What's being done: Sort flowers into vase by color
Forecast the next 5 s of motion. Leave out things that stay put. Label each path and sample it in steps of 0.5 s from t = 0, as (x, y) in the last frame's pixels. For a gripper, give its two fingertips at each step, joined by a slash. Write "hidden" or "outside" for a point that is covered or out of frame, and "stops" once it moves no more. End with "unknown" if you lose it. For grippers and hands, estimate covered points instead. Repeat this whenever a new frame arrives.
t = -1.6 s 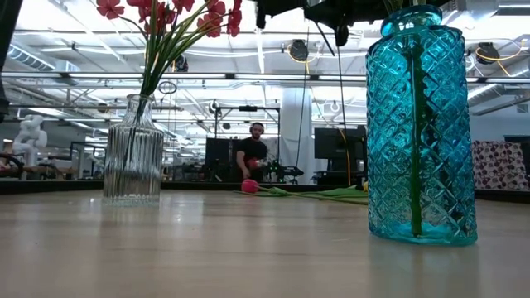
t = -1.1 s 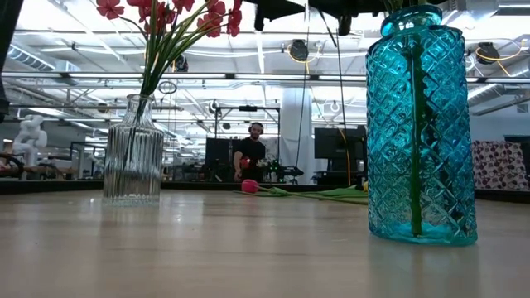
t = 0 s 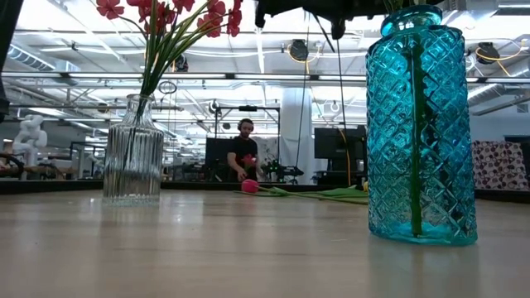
red flower bunch: (316, 15) (293, 15) (279, 15) hidden hidden (114, 12) (130, 17) (140, 18) (149, 22) (151, 31) (150, 38)
robot's left gripper: outside outside outside outside outside (123, 1)/outside (128, 42)/(128, 41) outside (160, 6)/(160, 4) (156, 19)/(156, 18) (152, 58)/(151, 55)
robot's right gripper: (300, 7)/(300, 7) (300, 17)/(300, 18) (309, 34)/(310, 43) (329, 72)/(329, 73) (346, 71)/(346, 71) (346, 63)/(346, 63) stops

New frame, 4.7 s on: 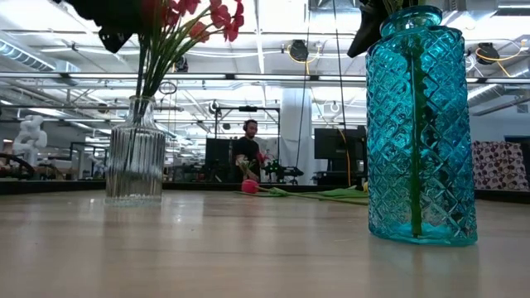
red flower bunch: (168, 58) (163, 58) (158, 58) (153, 58) stops
red flower bunch: (151, 35) (149, 40) (147, 46) (145, 51) stops
flower bunch with long green stem: (406, 197) (406, 197) (406, 197) (406, 197) (406, 197) (406, 197) (406, 197) (406, 197) (406, 197) (406, 197) (431, 197)
yellow tulip: (341, 192) (341, 192) (341, 192) (341, 192) (341, 192) (341, 192) (341, 192) (341, 192) (341, 192) (341, 192) (326, 192)
robot's left gripper: (157, 30)/(156, 29) (149, 68)/(148, 64) (148, 71)/(145, 62) (137, 63)/(132, 48) (89, 88)/(82, 74) (81, 100)/(77, 89) (93, 96)/(92, 85) (99, 94)/(101, 83) (103, 93)/(107, 82) (103, 93)/(107, 82) (97, 94)/(97, 83)
robot's right gripper: (346, 61)/(346, 61) (346, 61)/(346, 61) (337, 67)/(337, 67) (336, 67)/(336, 67) (336, 67)/(336, 67) (360, 110)/(360, 110) (378, 148)/(386, 147) (389, 184)/(403, 184) (391, 196)/(406, 198) (399, 209)/(407, 210) (399, 207)/(400, 207)

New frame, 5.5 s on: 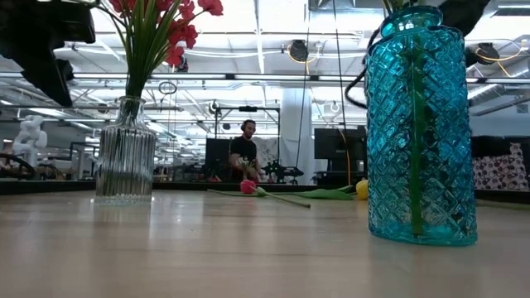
flower bunch with long green stem: (443, 189) (431, 132) (390, 89) (349, 45) (312, 16) (291, 14) (290, 17) (288, 15) (282, 11) stops
robot's left gripper: (70, 105)/(63, 94) (71, 104)/(64, 94) (87, 92)/(82, 79) (94, 86)/(89, 70) (93, 86)/(88, 71) (92, 85)/(86, 69) (96, 46)/(82, 20) outside outside outside outside
robot's right gripper: (433, 214)/(434, 214) (419, 142)/(419, 142) (369, 48)/(369, 48) (328, 9)/(328, 9) outside outside outside outside outside outside outside

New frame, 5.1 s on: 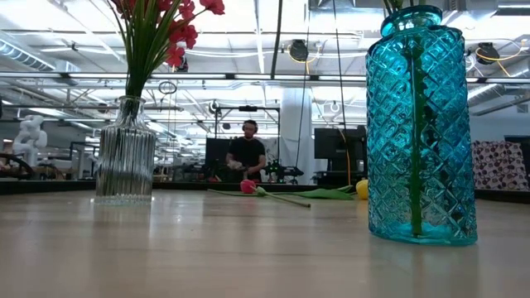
flower bunch with long green stem: (280, 8) (281, 10) (281, 10) (287, 8) hidden hidden hidden (100, 6) (106, 12) (119, 21) (117, 24)

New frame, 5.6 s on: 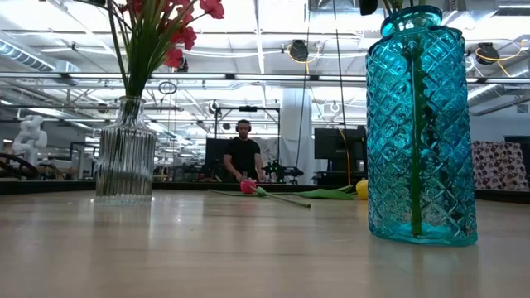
clear ribbed glass vase: (126, 153) (117, 152) (107, 151) (107, 151) (107, 151) (99, 151) (94, 151) (92, 151) (89, 151) stops
red flower bunch: (153, 60) (146, 57) (137, 54) (136, 54) (134, 55) (131, 52) stops
red flower bunch: (146, 55) (137, 54) (126, 51) (123, 51) (121, 51) stops
flower bunch with long green stem: (115, 29) (114, 39) (112, 48) (109, 50) (107, 51) (93, 51) (87, 51) (82, 46) (79, 41) stops
robot's left gripper: outside (116, 7)/(116, 6) (122, 14)/(114, 6) (127, 9)/outside (119, 10)/outside (103, 7)/outside outside outside outside outside outside
robot's right gripper: outside outside outside outside outside (317, 25)/(321, 31) (305, 53)/(309, 59) (298, 58)/(303, 64) stops

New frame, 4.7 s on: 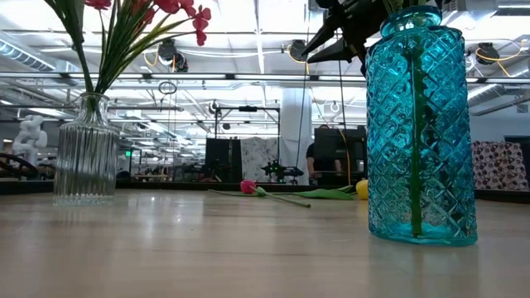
flower bunch with long green stem: (76, 40) (75, 43) (78, 49) (81, 53) stops
pink tulip: (267, 193) (267, 193) (267, 193) (267, 193) (267, 193) (267, 193) (267, 193) (268, 193) (272, 194) (281, 194) (288, 194)
yellow tulip: (320, 193) (320, 193) (320, 193) (320, 193) (320, 193) (320, 193) (320, 193) (326, 193) (336, 193) (352, 193) (364, 193)
robot's left gripper: outside outside outside outside (29, 2)/outside (67, 64)/(57, 55) (87, 56)/(82, 49) (82, 58)/(76, 51) (80, 59)/(76, 50) (81, 59)/(82, 48) (89, 54)/(92, 42)
robot's right gripper: (299, 60)/(304, 66) (299, 60)/(303, 66) (300, 63)/(305, 69) (298, 62)/(303, 68) (299, 63)/(303, 69) (298, 73)/(302, 79) (309, 131)/(310, 132) (333, 174)/(333, 174) (375, 203)/(375, 203) (415, 175)/(415, 175) (380, 169)/(380, 169)

